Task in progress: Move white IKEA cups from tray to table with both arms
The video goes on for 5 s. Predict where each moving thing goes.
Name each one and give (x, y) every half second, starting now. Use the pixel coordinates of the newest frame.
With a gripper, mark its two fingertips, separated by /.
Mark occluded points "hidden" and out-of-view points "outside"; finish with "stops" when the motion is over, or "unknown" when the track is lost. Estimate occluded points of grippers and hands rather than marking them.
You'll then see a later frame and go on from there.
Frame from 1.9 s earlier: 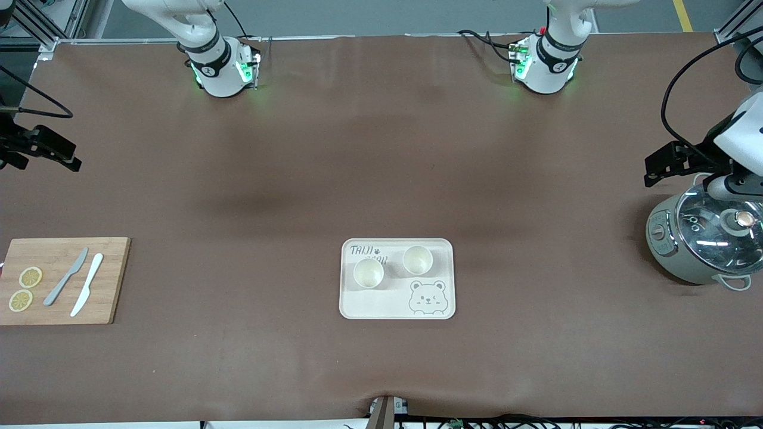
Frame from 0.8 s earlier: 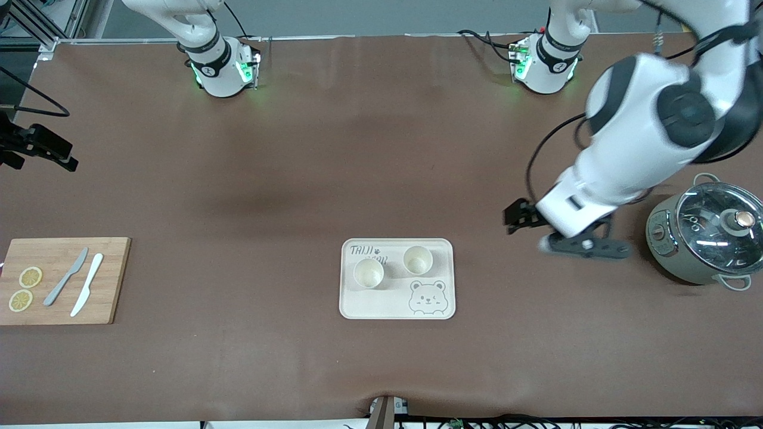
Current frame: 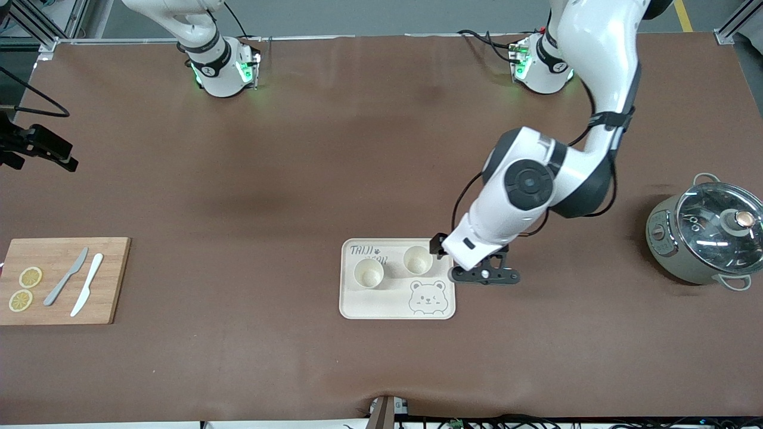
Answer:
white cup: (417, 260) (417, 260) (417, 260) (417, 260) (417, 260) (417, 260) (418, 260) (419, 260) (422, 259) (443, 244) (494, 215)
robot's left gripper: (439, 255)/(478, 258) (421, 261)/(456, 262) (422, 262)/(456, 262) (423, 264)/(457, 263) (420, 263)/(454, 262) (419, 261)/(452, 261) (419, 261)/(452, 260) (425, 261)/(438, 260) (431, 263)/(432, 263) (456, 246)/(457, 246) (504, 218)/(505, 218)
robot's right gripper: (25, 166)/(75, 168) (28, 168)/(77, 170) (18, 168)/(67, 171) (88, 200)/(130, 201) (186, 239)/(223, 247) (224, 251)/(260, 260) (263, 266)/(298, 276) (311, 257)/(347, 262) (320, 266)/(355, 270) (322, 271)/(357, 275) (328, 272)/(361, 275)

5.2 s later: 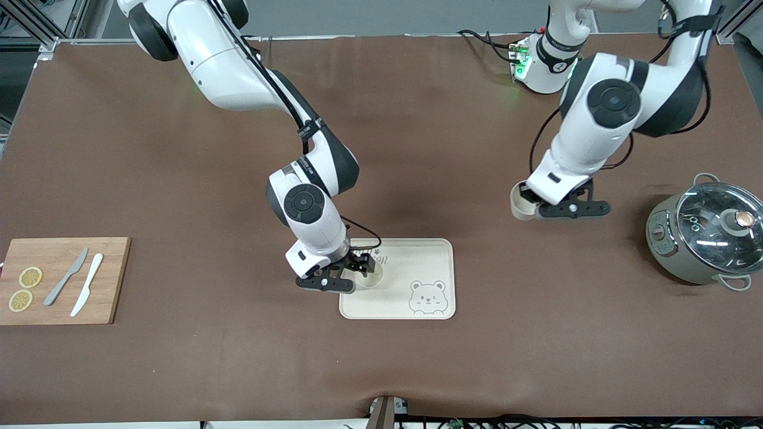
white cup: (368, 273) (368, 273) (368, 273) (368, 273) (368, 273) (368, 273) (368, 273) (368, 274) (329, 277) (270, 279) (232, 276)
robot's right gripper: (330, 270)/(364, 273) (331, 271)/(363, 274) (336, 271)/(369, 273) (338, 272)/(370, 274) (338, 273)/(370, 275) (338, 272)/(370, 274) (345, 274)/(365, 275) (355, 276)/(357, 276) (340, 278)/(341, 279) (242, 280)/(243, 280) (224, 282)/(226, 282)

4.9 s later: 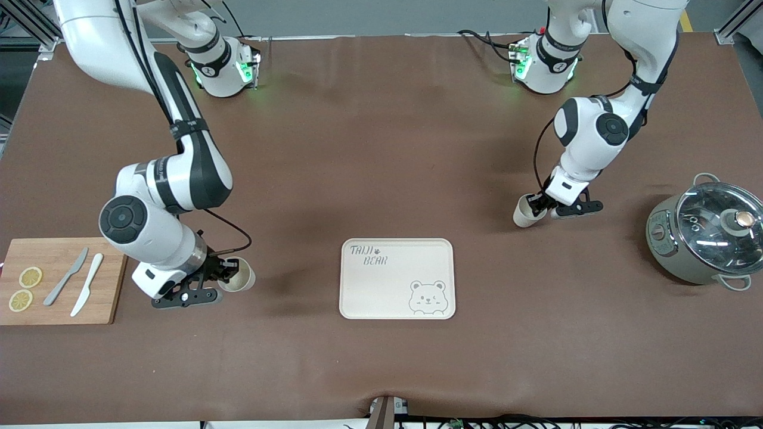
white cup: (236, 275) (218, 280) (215, 282) stops
robot's left gripper: (534, 214)/(536, 214) (527, 215)/(549, 211) (535, 197)/(565, 193) (558, 198)/(591, 192) (573, 211)/(610, 207) (612, 188)/(657, 187) (621, 175)/(671, 176) (626, 170)/(677, 171) (626, 169)/(678, 173) (626, 167)/(678, 172) (623, 160)/(674, 167)
robot's right gripper: (224, 279)/(226, 279) (205, 285)/(207, 285) (197, 288)/(198, 288) (202, 290)/(204, 290) (173, 293)/(199, 285) (118, 264)/(159, 255) (57, 212)/(102, 207) (38, 207)/(85, 204) (20, 204)/(71, 202) stops

